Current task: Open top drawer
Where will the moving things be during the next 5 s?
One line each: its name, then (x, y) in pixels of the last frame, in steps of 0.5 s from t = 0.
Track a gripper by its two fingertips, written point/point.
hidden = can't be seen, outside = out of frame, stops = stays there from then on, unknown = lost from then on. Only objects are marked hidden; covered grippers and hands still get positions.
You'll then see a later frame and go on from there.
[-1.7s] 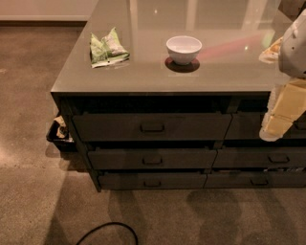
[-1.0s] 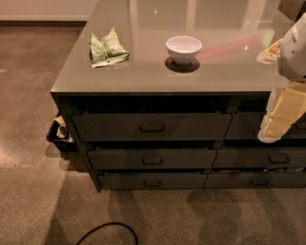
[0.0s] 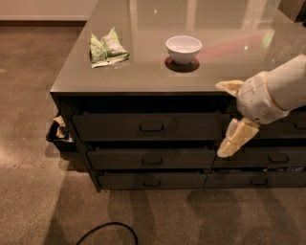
dark gray drawer with metal handle: (152, 123) (152, 123) (152, 123) (152, 123) (152, 123) (152, 123) (152, 123) (152, 123) (152, 123) (152, 129) (152, 132)
robot gripper with yellow fingers: (217, 86)/(221, 154) (208, 91)/(212, 155) (200, 95)/(203, 155) (192, 101)/(194, 155) (183, 104)/(184, 153) (178, 107)/(178, 152) (176, 108)/(174, 152) (175, 110)/(172, 150) (174, 111)/(168, 141) (171, 119)/(171, 132) (171, 124)/(172, 132)

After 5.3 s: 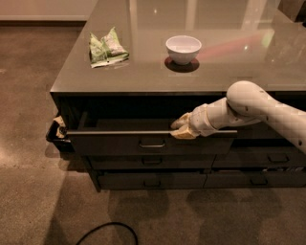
dark gray drawer with metal handle: (152, 134) (152, 138) (153, 139) (153, 139) (153, 139) (153, 139) (153, 139) (153, 141) (153, 147) stops
robot gripper with yellow fingers: (171, 126)/(172, 134) (172, 134)/(173, 141) (175, 131)/(178, 154) (180, 123)/(184, 170) (180, 123)/(185, 175) (179, 127)/(183, 174) (178, 131)/(181, 174) (177, 135)/(178, 160) (177, 146)/(178, 161) (178, 150)/(180, 164) (181, 139)/(187, 172)

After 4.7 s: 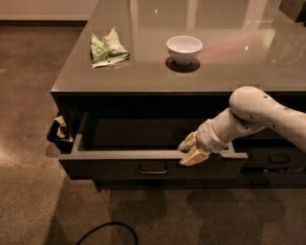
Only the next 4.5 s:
dark gray drawer with metal handle: (153, 148) (153, 148) (153, 148) (153, 148) (153, 148) (153, 150) (153, 157) (153, 164) stops
robot gripper with yellow fingers: (179, 149)/(181, 163) (182, 135)/(190, 176) (184, 132)/(194, 184) (185, 136)/(196, 188) (187, 142)/(197, 192) (189, 149)/(197, 190) (193, 163)/(198, 189) (197, 174)/(200, 192) (197, 175)/(200, 194) (197, 177)/(200, 195)

